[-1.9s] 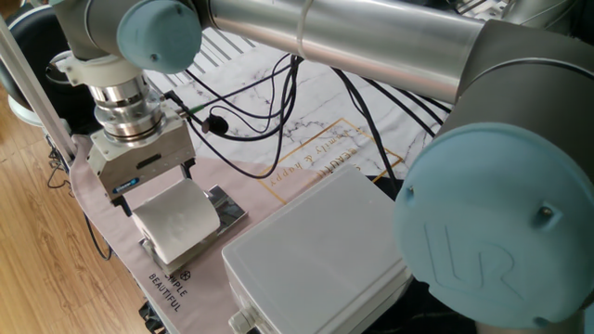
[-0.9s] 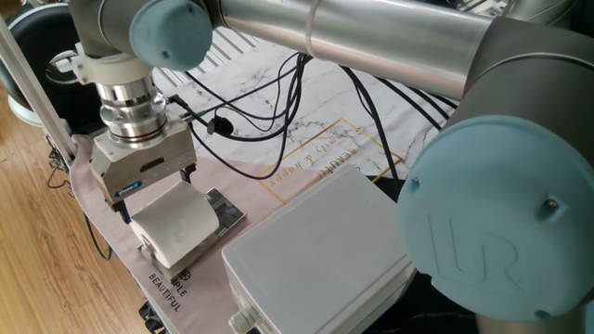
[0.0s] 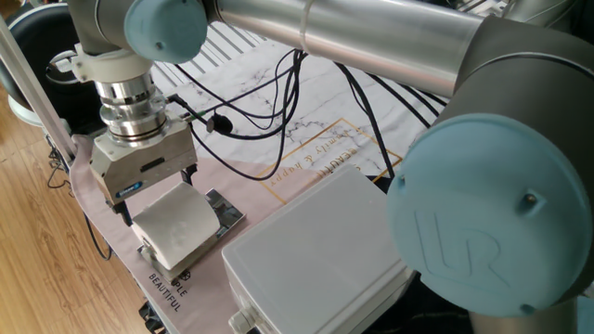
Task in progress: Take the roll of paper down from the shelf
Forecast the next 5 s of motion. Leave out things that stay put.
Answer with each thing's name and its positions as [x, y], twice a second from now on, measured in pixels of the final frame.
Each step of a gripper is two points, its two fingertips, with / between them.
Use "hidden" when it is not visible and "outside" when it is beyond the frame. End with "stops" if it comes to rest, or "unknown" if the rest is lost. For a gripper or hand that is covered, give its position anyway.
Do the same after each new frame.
gripper: [132, 220]/[188, 190] [135, 222]/[188, 188] [131, 223]/[185, 188] [124, 226]/[178, 191] [131, 227]/[181, 190] [139, 225]/[187, 186] [144, 226]/[192, 187] stops

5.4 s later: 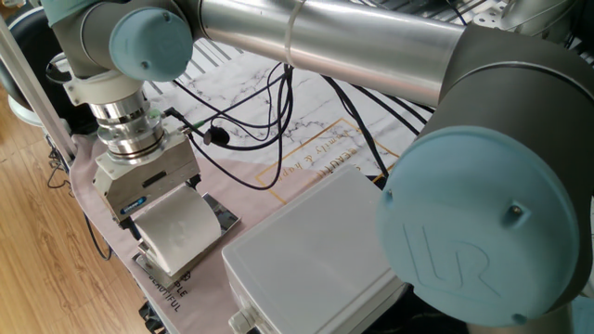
white paper roll: [177, 228] [176, 228] [176, 228] [175, 227] [175, 225] [176, 224] [178, 223] [180, 221] [182, 219] [185, 215] [189, 211]
gripper: [145, 231]/[190, 202] [144, 231]/[189, 203] [154, 223]/[177, 210] [161, 219]/[173, 212] [165, 215]/[168, 212] [165, 213]/[168, 211] [165, 210]/[169, 208] [168, 206]/[172, 204] [171, 204]/[174, 201] [174, 200]/[178, 198] [179, 196]/[183, 193]

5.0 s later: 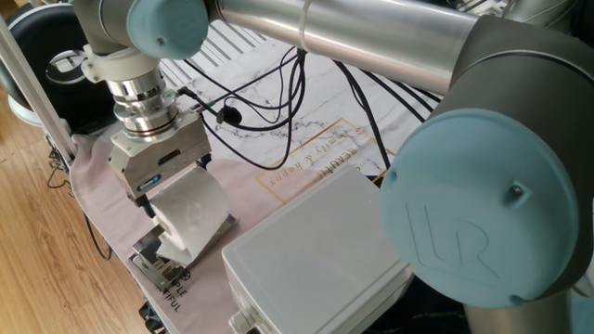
white paper roll: [189, 211] [195, 207] [198, 203] [201, 200] [206, 195] [212, 188] [219, 180] [223, 165] [224, 148] [215, 133] [200, 130]
gripper: [178, 196]/[182, 194] [183, 193]/[186, 191] [186, 191]/[190, 188] [190, 188]/[193, 185] [193, 185]/[196, 182] [199, 179]/[202, 177] [206, 170]/[208, 168] [214, 155]/[216, 152] [214, 137]/[215, 133] [206, 124]/[207, 120] [185, 124]/[186, 120]

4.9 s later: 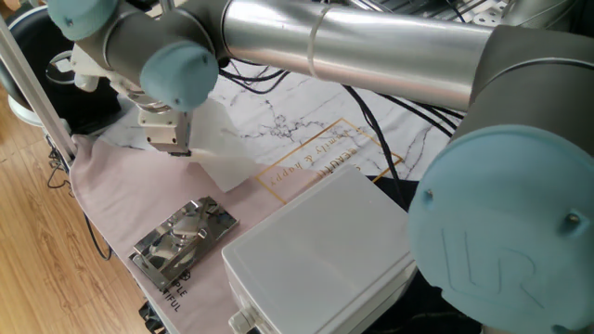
white paper roll: [201, 129] [192, 133] [186, 136] [187, 137] [193, 136] [200, 133] [205, 114] [202, 111] [195, 119] [183, 126] [172, 141]
gripper: [189, 123]/[190, 120] [176, 126]/[176, 123] [168, 139]/[167, 119] [168, 152]/[160, 112] [164, 147]/[151, 108] [168, 133]/[150, 104] [180, 105]/[156, 83] [186, 109]/[175, 91] [186, 117]/[181, 96] [173, 127]/[172, 97] [160, 140]/[169, 109]

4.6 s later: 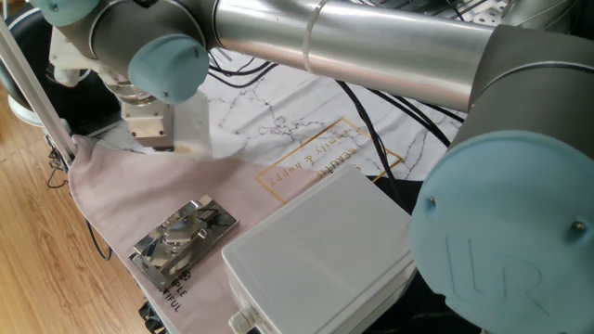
white paper roll: [180, 127] [170, 145] [166, 151] [173, 145] [191, 134] [226, 128] [227, 132] [232, 135] [236, 136] [235, 141] [237, 149]
gripper: [170, 132]/[171, 99] [155, 144]/[168, 113] [143, 154]/[163, 126] [142, 154]/[163, 126] [172, 131]/[186, 112] [209, 127]/[225, 103] [205, 134]/[225, 109] [195, 139]/[219, 118] [211, 132]/[234, 112] [233, 131]/[255, 111] [212, 141]/[238, 125]

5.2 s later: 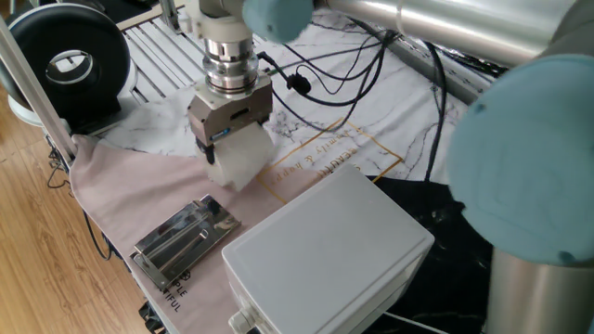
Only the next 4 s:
white paper roll: [239, 154] [252, 160] [265, 161] [273, 161] [269, 161] [274, 162] [285, 165] stops
gripper: [220, 156]/[249, 142] [233, 167]/[270, 144] [252, 173]/[288, 145] [258, 170]/[290, 141] [243, 174]/[283, 139] [259, 172]/[291, 141] [277, 161]/[305, 123] [275, 163]/[302, 128] [252, 177]/[284, 144]

